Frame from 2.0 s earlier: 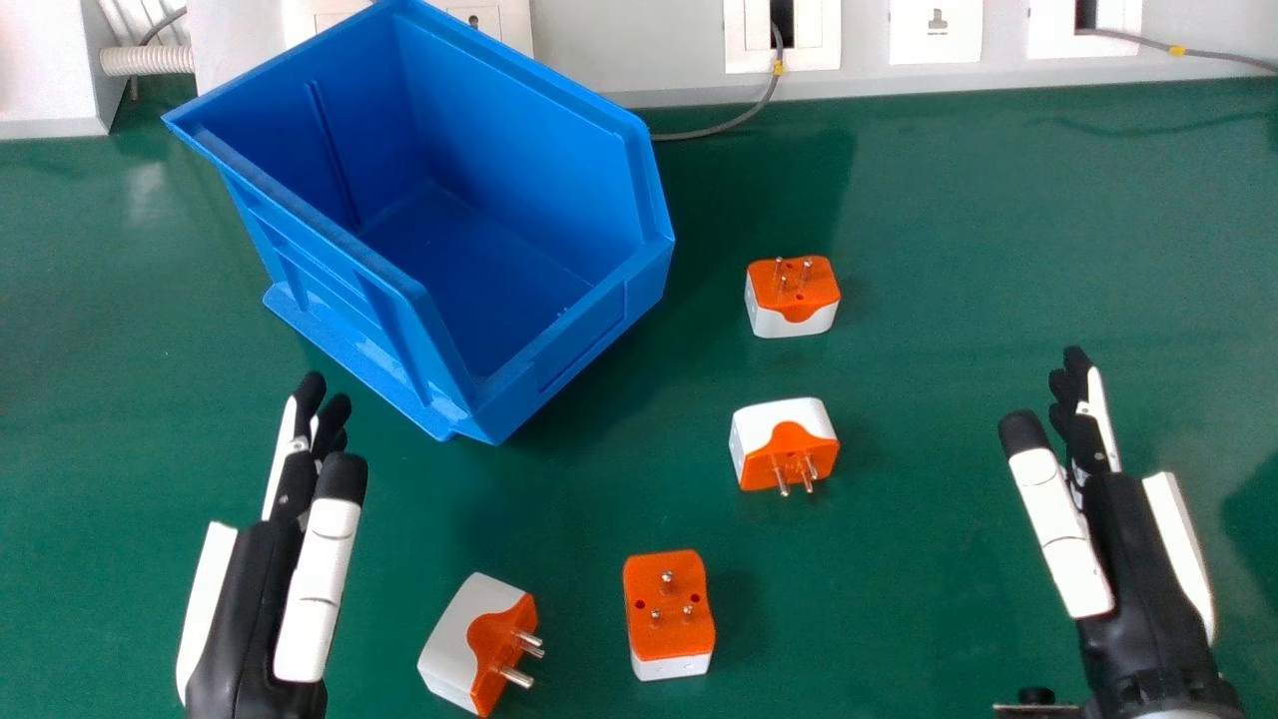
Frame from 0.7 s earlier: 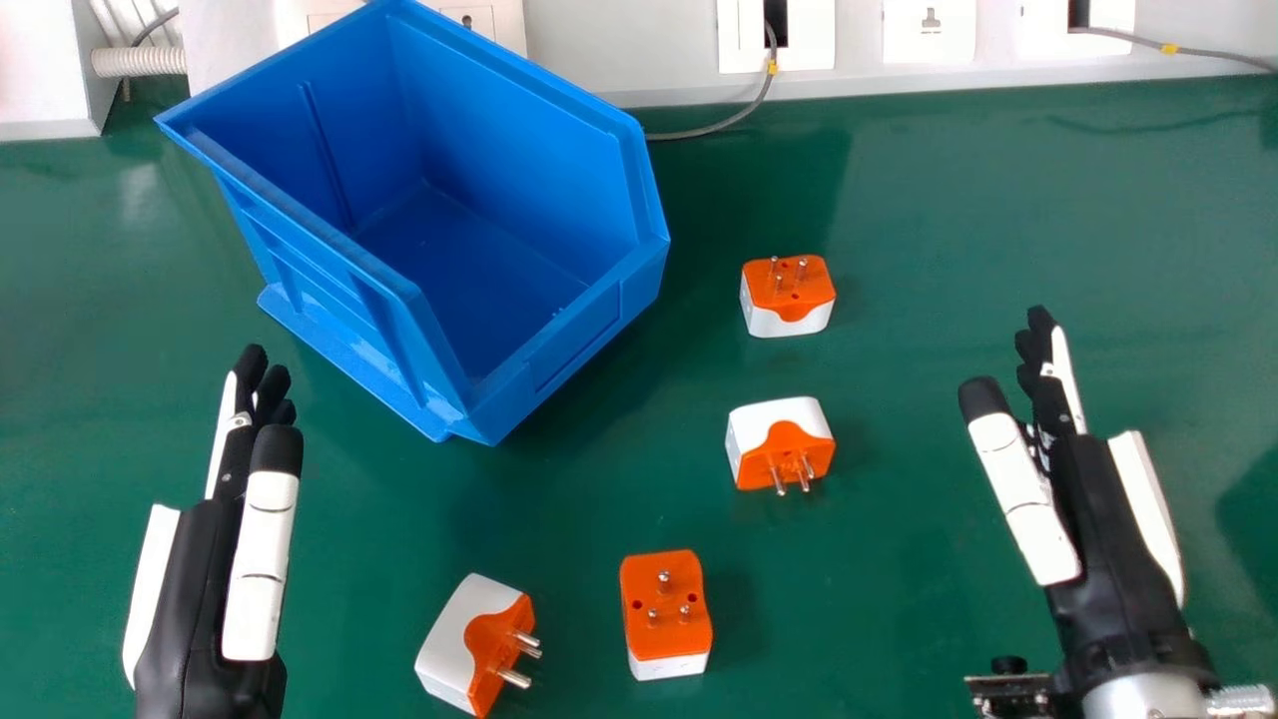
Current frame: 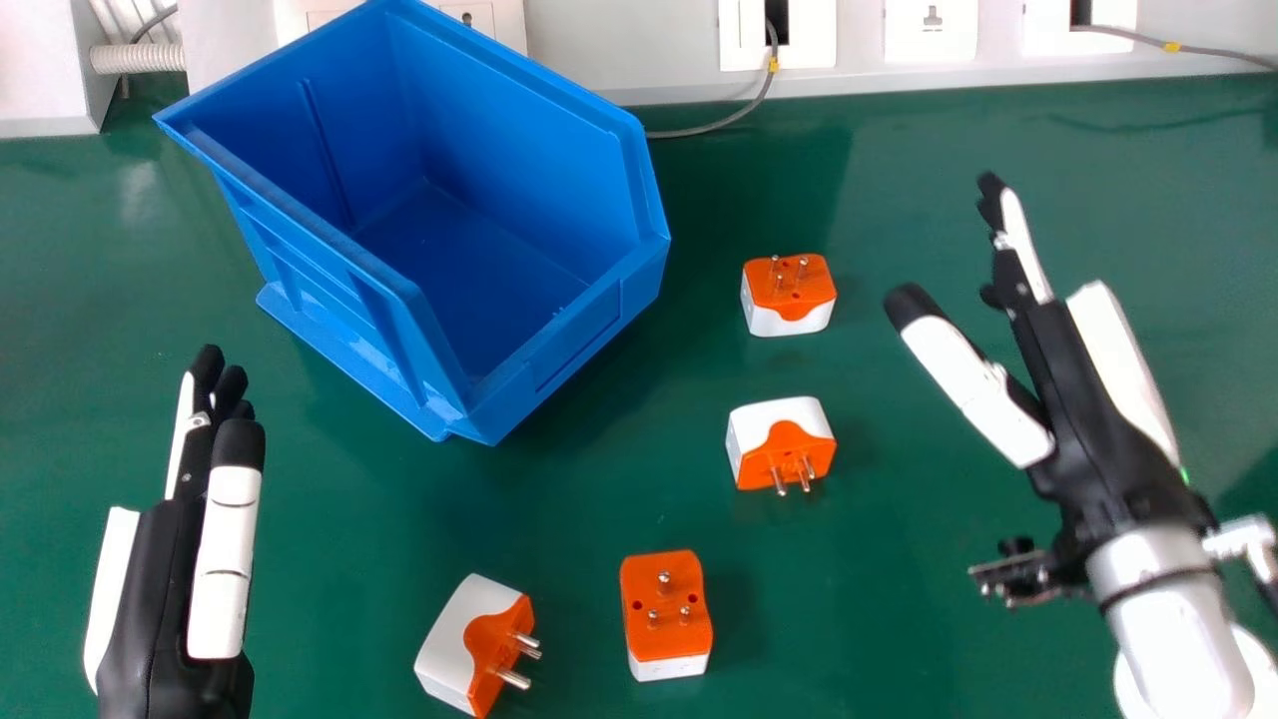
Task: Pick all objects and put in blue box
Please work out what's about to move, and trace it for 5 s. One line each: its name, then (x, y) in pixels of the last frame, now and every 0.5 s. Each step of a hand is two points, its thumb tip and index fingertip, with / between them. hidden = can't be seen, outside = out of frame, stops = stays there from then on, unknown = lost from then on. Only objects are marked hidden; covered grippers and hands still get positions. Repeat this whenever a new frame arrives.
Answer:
right robot hand: (903, 300)/(990, 182) (819, 300)/(905, 160) (793, 296)/(867, 146) (807, 332)/(845, 176) (810, 332)/(838, 179) (805, 338)/(820, 186) (795, 349)/(795, 197) (790, 363)/(781, 215) (794, 376)/(782, 234) (796, 379)/(785, 240) (799, 382)/(789, 246)

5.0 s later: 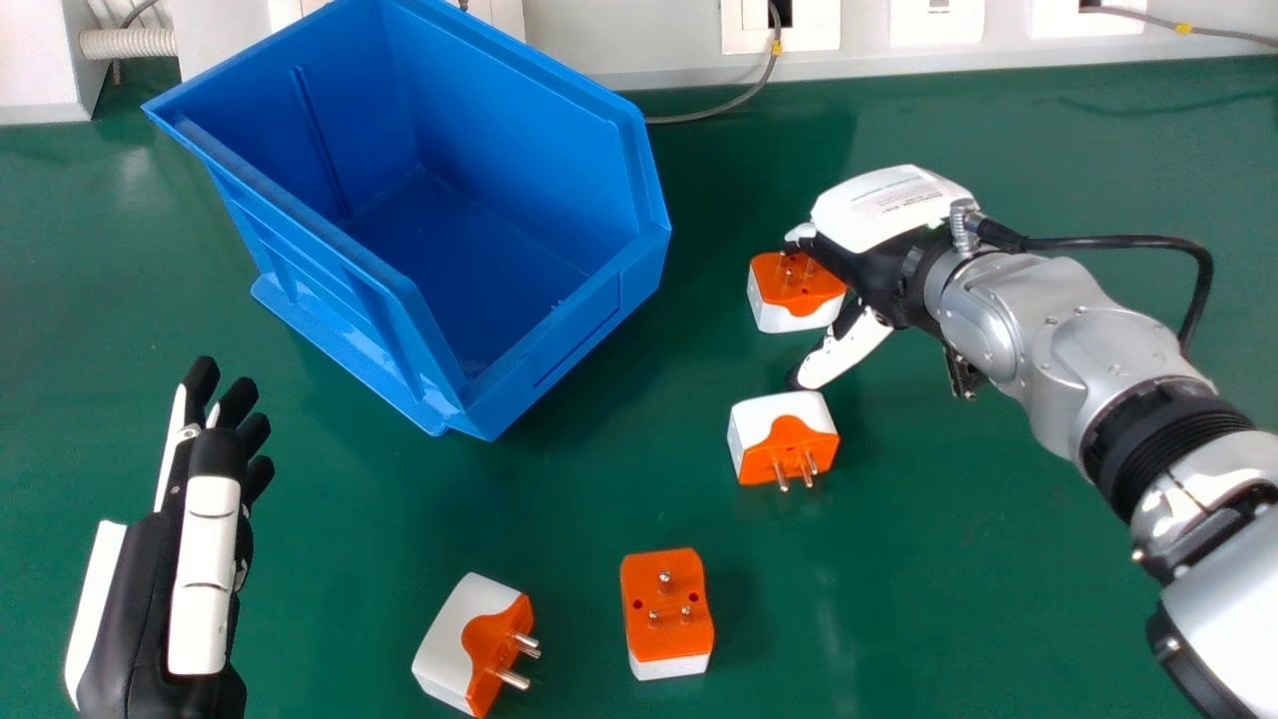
orange and white plug adapter: (797, 290) (797, 290) (797, 290) (797, 290) (797, 290) (797, 290) (797, 290) (809, 313) (833, 352) (835, 354) (827, 339)
left robot hand: (220, 435)/(204, 365) (216, 454)/(199, 384) (224, 472)/(204, 402) (236, 475)/(219, 400) (242, 487)/(224, 406) (240, 499)/(224, 417) (238, 504)/(220, 419) (230, 508)/(210, 421) (225, 504)/(204, 415) stops
right robot hand: (799, 382)/(789, 246) (799, 380)/(789, 244) (794, 378)/(784, 240) (785, 363)/(779, 224) (784, 366)/(777, 226) (793, 373)/(777, 236) (803, 375)/(782, 242) (816, 377)/(796, 268) (834, 380)/(811, 305) (842, 384)/(812, 308) (834, 371)/(805, 294)

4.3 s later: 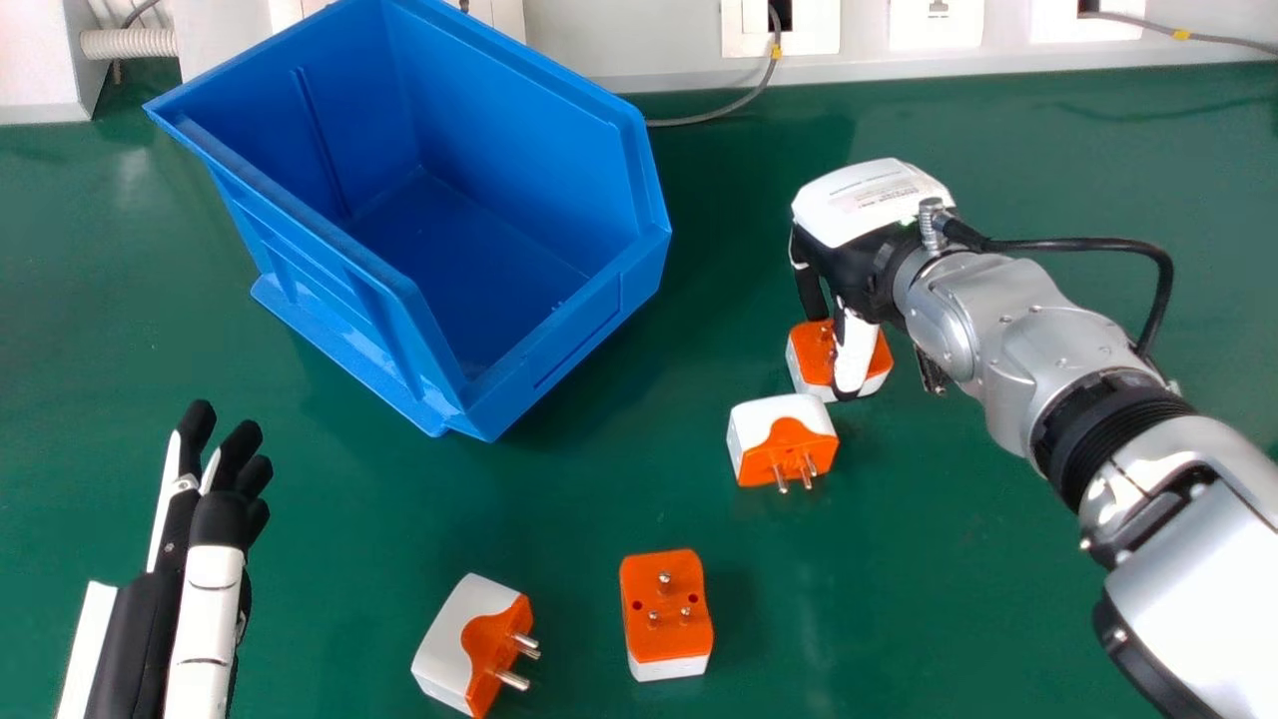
orange and white plug adapter: (839, 359) (830, 345) (822, 330) (817, 312) (828, 287) (803, 230) (763, 230) (667, 232) (593, 236) (525, 255) (453, 282)
left robot hand: (222, 499)/(202, 409) (220, 499)/(198, 409) (217, 498)/(195, 408) (217, 496)/(193, 406) (226, 489)/(200, 399) (224, 473)/(200, 382) (228, 463)/(206, 373) (228, 461)/(206, 369) (239, 465)/(214, 374) (249, 468)/(222, 379) (255, 477)/(228, 389)
right robot hand: (845, 389)/(815, 314) (837, 376)/(808, 299) (829, 362)/(800, 285) (825, 347)/(798, 269) (836, 326)/(812, 243) (819, 272)/(795, 184) (789, 272)/(761, 182) (711, 272)/(669, 176) (639, 275)/(591, 178) (575, 265)/(524, 168) (556, 221)/(510, 127)

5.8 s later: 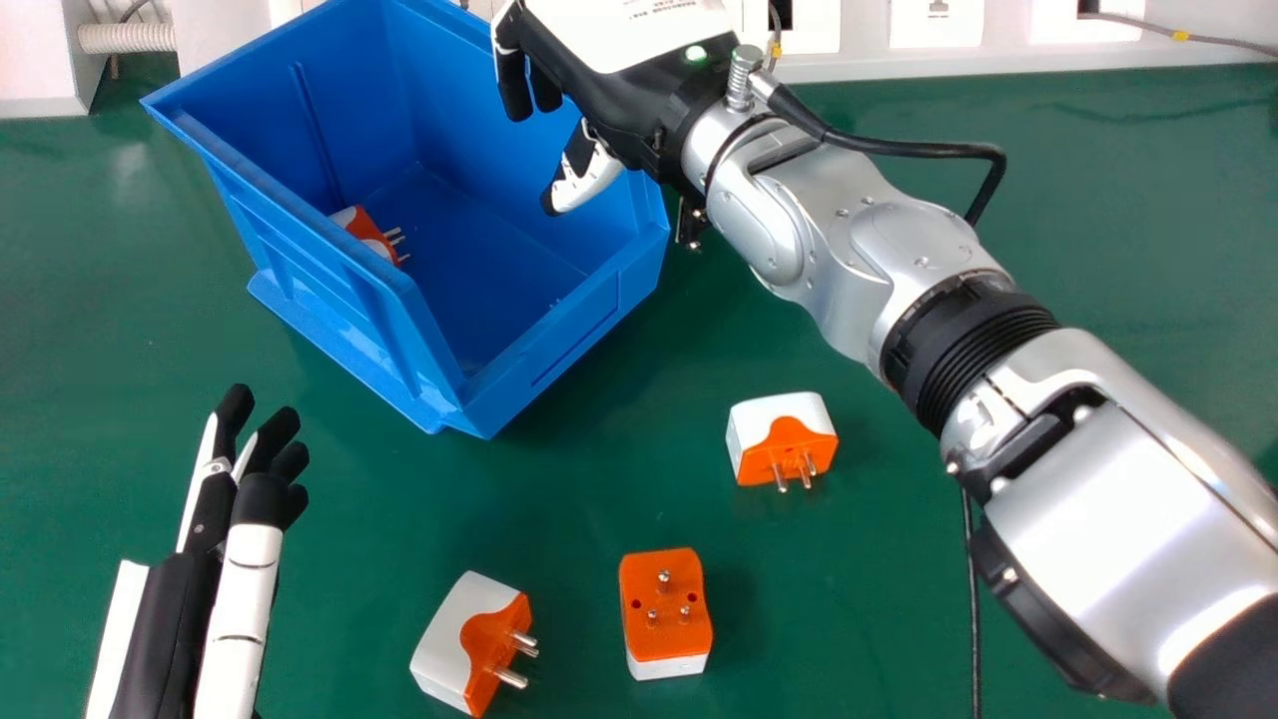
left robot hand: (264, 481)/(240, 393) (264, 479)/(240, 391) (290, 453)/(266, 367) (288, 457)/(260, 375) (244, 469)/(212, 387) (230, 473)/(193, 391) (221, 472)/(180, 390) (219, 465)/(177, 383) (218, 457)/(174, 375) stops
right robot hand: (551, 204)/(517, 112) (545, 210)/(513, 116) (555, 232)/(519, 102) (641, 359)/(609, 76) (739, 433)/(769, 132) (769, 476)/(783, 218) (789, 509)/(786, 285) (794, 527)/(774, 323) (799, 545)/(763, 362) (796, 543)/(753, 366) (793, 540)/(743, 371)

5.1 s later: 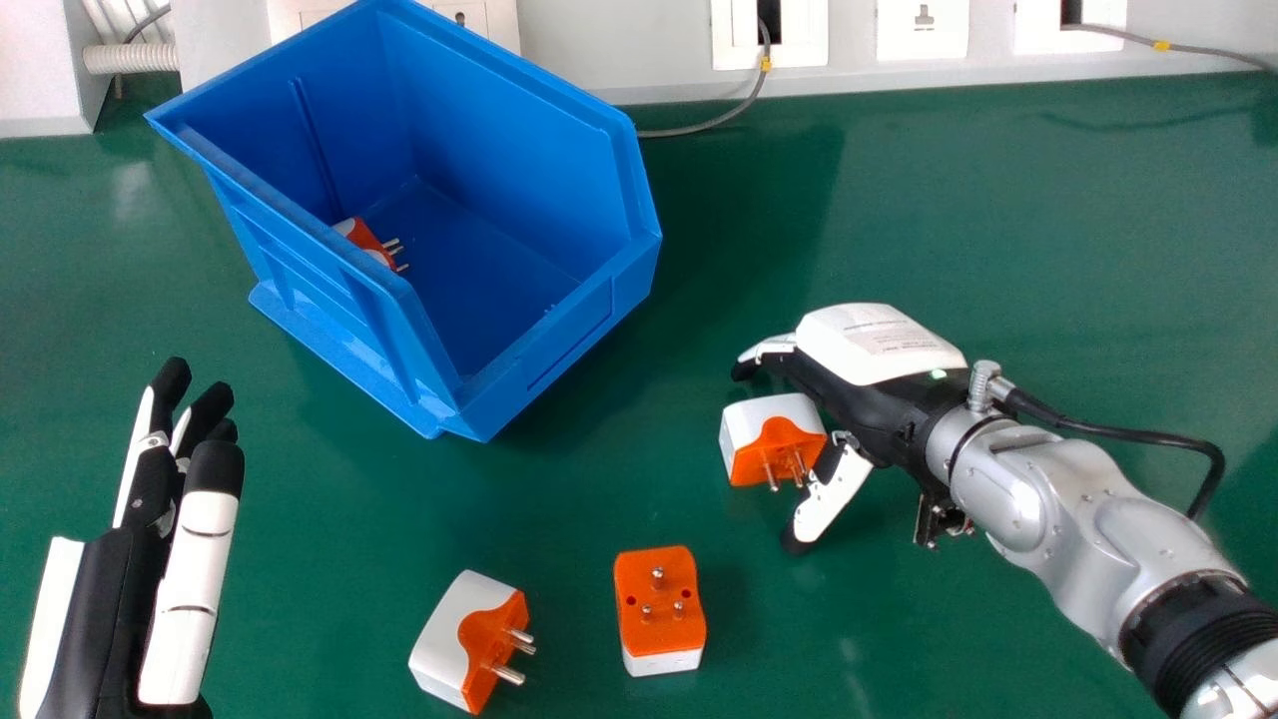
right robot hand: (793, 539)/(741, 372) (789, 534)/(743, 382) (785, 529)/(745, 393) (781, 524)/(749, 401) (779, 521)/(753, 403) (779, 521)/(752, 403) (779, 517)/(747, 401) (783, 520)/(754, 403) (788, 516)/(759, 399) (792, 510)/(764, 394) (794, 511)/(768, 395)

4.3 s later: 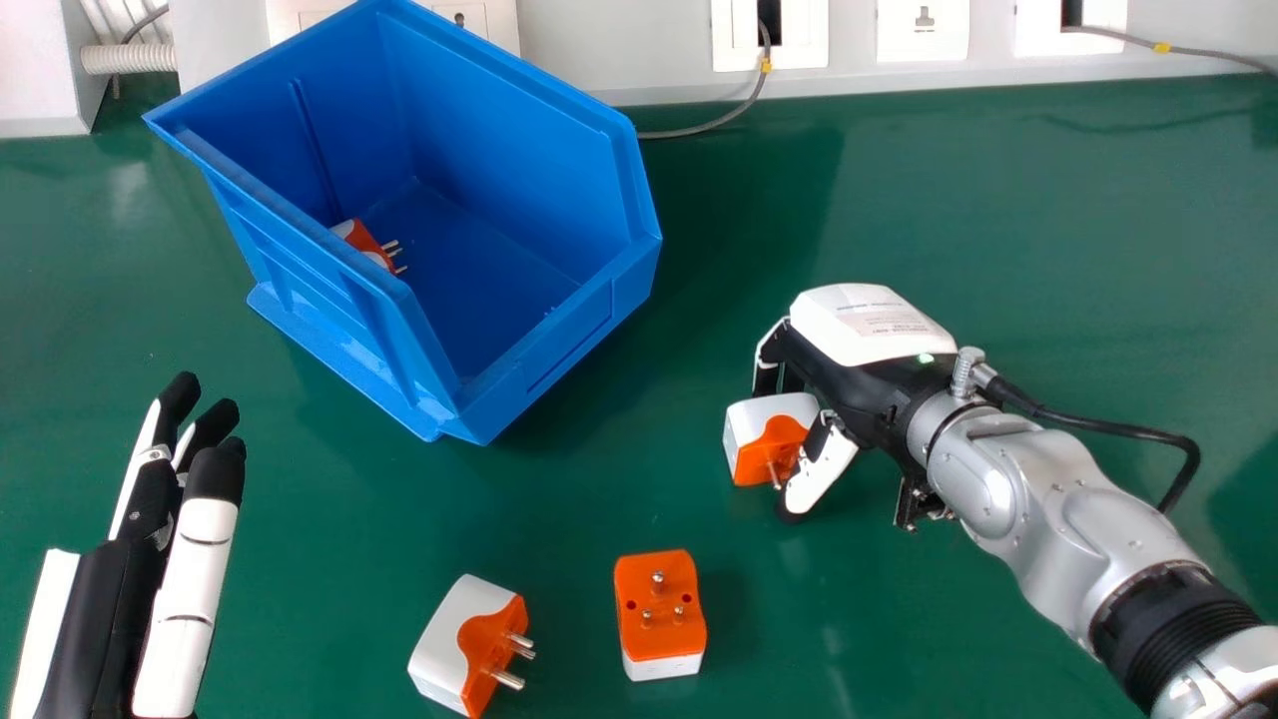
orange and white plug adapter: (775, 439) (778, 440) (781, 441) (782, 446) (771, 409) (751, 372) (671, 318) (598, 267) (525, 216) (473, 178) (476, 199)
left robot hand: (220, 455)/(186, 382) (223, 454)/(193, 380) (226, 453)/(200, 379) (227, 457)/(203, 384) (228, 457)/(206, 385) (230, 461)/(206, 389) (228, 459)/(206, 389) (240, 457)/(217, 386) (252, 455)/(229, 382) (266, 455)/(243, 378) (268, 462)/(241, 385)
right robot hand: (791, 509)/(763, 393) (793, 510)/(767, 394) (795, 511)/(771, 395) (793, 516)/(776, 399) (775, 483)/(767, 359) (751, 455)/(743, 320) (675, 407)/(661, 256) (607, 354)/(589, 207) (540, 301)/(517, 157) (491, 262)/(463, 120) (497, 280)/(468, 140)

